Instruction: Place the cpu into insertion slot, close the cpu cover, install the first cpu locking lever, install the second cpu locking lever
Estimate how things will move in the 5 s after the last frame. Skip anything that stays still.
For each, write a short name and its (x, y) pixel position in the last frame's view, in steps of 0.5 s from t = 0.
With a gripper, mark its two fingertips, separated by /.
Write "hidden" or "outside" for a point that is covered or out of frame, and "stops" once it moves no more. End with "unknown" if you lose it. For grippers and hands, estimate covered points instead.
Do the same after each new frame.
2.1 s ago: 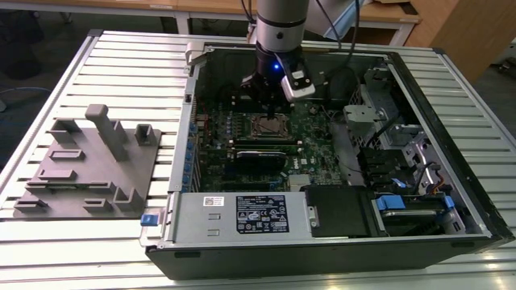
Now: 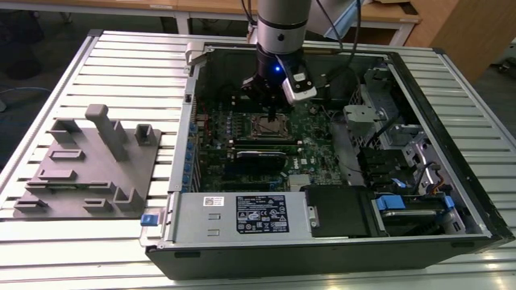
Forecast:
gripper: (271, 123)/(271, 123) (272, 124)/(271, 124) (272, 126)/(272, 126) (272, 127)/(272, 127) (273, 129)/(272, 129) (273, 131)/(273, 131) (273, 131)/(272, 131) (271, 132)/(271, 132) (269, 133)/(268, 133) stops

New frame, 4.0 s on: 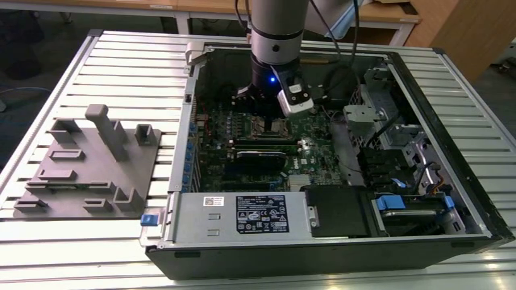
gripper: (269, 133)/(268, 133) (267, 133)/(267, 133) (265, 133)/(265, 133) (264, 133)/(264, 133) (264, 134)/(264, 134) (263, 136)/(262, 136) (260, 136)/(260, 136) stops

